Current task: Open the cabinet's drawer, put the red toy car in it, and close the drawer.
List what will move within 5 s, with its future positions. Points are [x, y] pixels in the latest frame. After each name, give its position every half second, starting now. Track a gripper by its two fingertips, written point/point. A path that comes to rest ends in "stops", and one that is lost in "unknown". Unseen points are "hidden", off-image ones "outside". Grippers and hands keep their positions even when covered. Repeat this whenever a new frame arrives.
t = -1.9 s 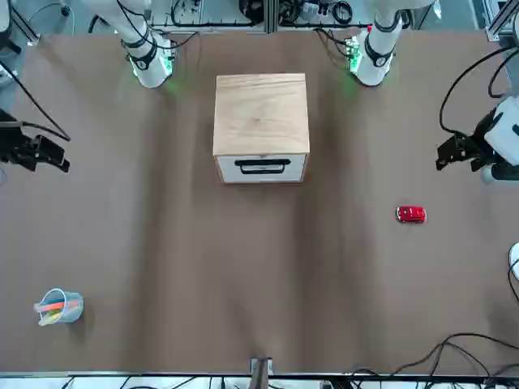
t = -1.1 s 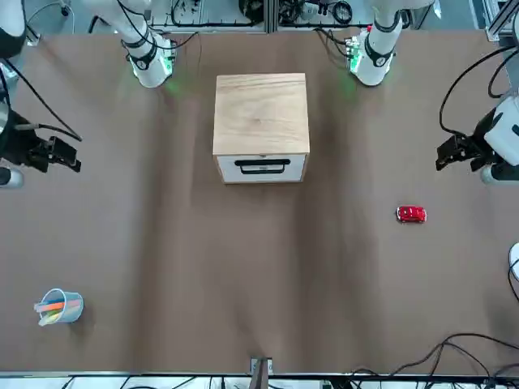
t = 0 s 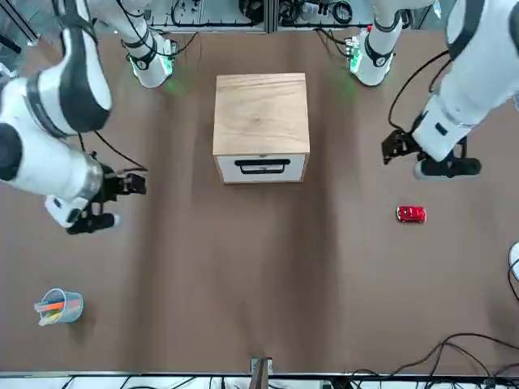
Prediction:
left gripper: [145, 193]/[145, 186] [199, 203]/[198, 195] [223, 202]/[221, 195] [234, 189]/[231, 183] [243, 179]/[239, 174] [244, 174]/[240, 169] [249, 171]/[244, 167] [254, 169]/[249, 164] [257, 166]/[252, 162] stops
right gripper: [385, 165]/[384, 157] [340, 165]/[337, 158] [310, 153]/[307, 147] [299, 155]/[296, 148] stops

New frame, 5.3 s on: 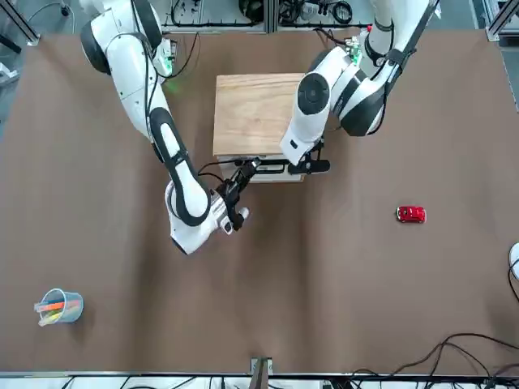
white-front drawer with black handle: [261, 167] [261, 167] [261, 167] [261, 167] [261, 168] [261, 170] [261, 173] [262, 176] [263, 179] stops
left gripper: [260, 163]/[255, 159] [260, 164]/[255, 160] [260, 165]/[255, 161] [259, 166]/[255, 162] [260, 170]/[256, 166] [260, 178]/[256, 174] [260, 188]/[257, 183] [261, 196]/[258, 191] [261, 200]/[258, 195] [261, 204]/[258, 199] [260, 208]/[258, 203]

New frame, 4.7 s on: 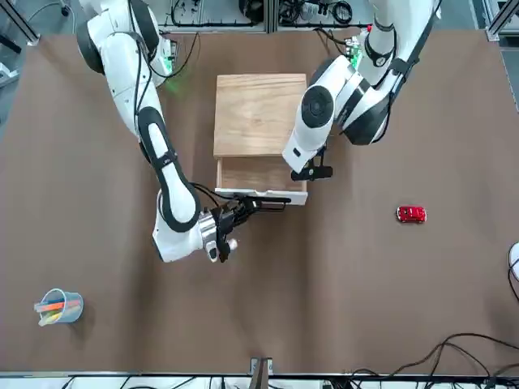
red toy car: [411, 214] [411, 214] [411, 214] [411, 214] [411, 214] [411, 214] [411, 214] [411, 214] [406, 215] [398, 218] [356, 201]
left gripper: [260, 205]/[258, 200] [260, 210]/[258, 205] [266, 223]/[264, 217] [267, 232]/[265, 224] [236, 234]/[235, 226] [196, 228]/[195, 221] [155, 219]/[154, 211] [114, 209]/[114, 202] [85, 201]/[85, 194] [63, 194]/[63, 187] [62, 181]/[62, 173]
right gripper: [299, 159]/[296, 152] [299, 159]/[296, 152] [299, 159]/[296, 152] [312, 169]/[309, 163] [370, 192]/[365, 184] [401, 206]/[397, 196] [406, 213]/[405, 200] [412, 220]/[413, 205] [409, 224]/[411, 208] [401, 226]/[404, 211] [359, 209]/[362, 193]

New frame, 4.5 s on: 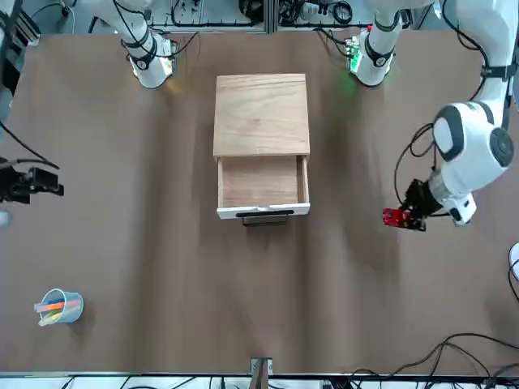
red toy car: [398, 218] [356, 201] [314, 183] [278, 171] [274, 183] [275, 190] stops
left gripper: [63, 194]/[63, 187] [62, 181]/[62, 173] [60, 167]/[60, 159] [58, 156]/[59, 148] [59, 157]/[60, 149] [60, 157]/[61, 149] [61, 158]/[62, 150] [63, 158]/[63, 150] [83, 169]/[83, 161] [143, 201]/[144, 192] [206, 225]/[207, 216]
right gripper: [401, 226]/[404, 211] [359, 209]/[362, 193] [317, 191]/[320, 176] [281, 180]/[285, 164] [275, 192]/[280, 177] [273, 201]/[279, 184] [283, 200]/[285, 186] [313, 195]/[309, 187] [351, 188]/[345, 181] [386, 175]/[381, 168] [429, 166]/[426, 159]

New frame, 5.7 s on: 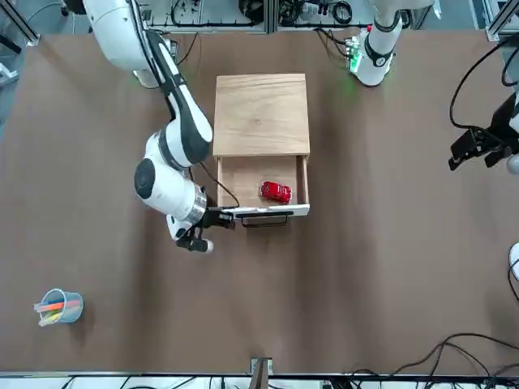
white-front drawer with black handle: [263, 188] [263, 188] [262, 187] [260, 183] [261, 176] [261, 171] stops
red toy car: [275, 192] [275, 192] [274, 191] [274, 184] [274, 171] [275, 163] hidden hidden hidden hidden hidden
left gripper: [234, 229]/[234, 220] [239, 223]/[239, 216] [240, 217]/[240, 211] [239, 207]/[239, 202] [240, 195]/[240, 190] [242, 181]/[242, 175] [245, 169]/[244, 163] [235, 183]/[235, 177] [188, 222]/[189, 214] [126, 234]/[128, 226] [79, 216]/[81, 208]
right gripper: [453, 170]/[449, 162] [445, 163]/[443, 155] [441, 164]/[439, 156] [440, 166]/[438, 159] stops

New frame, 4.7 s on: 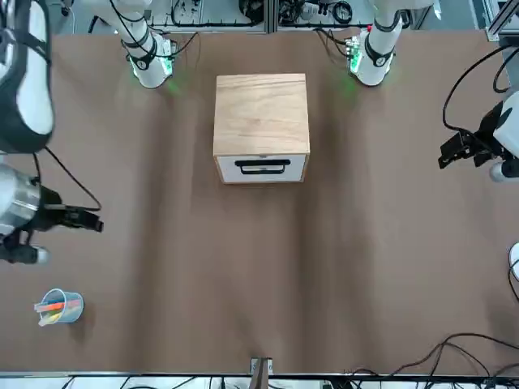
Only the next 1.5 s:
left gripper: [101, 231]/[103, 224] [63, 206]/[66, 198] [56, 181]/[58, 173] [50, 160]/[53, 152]

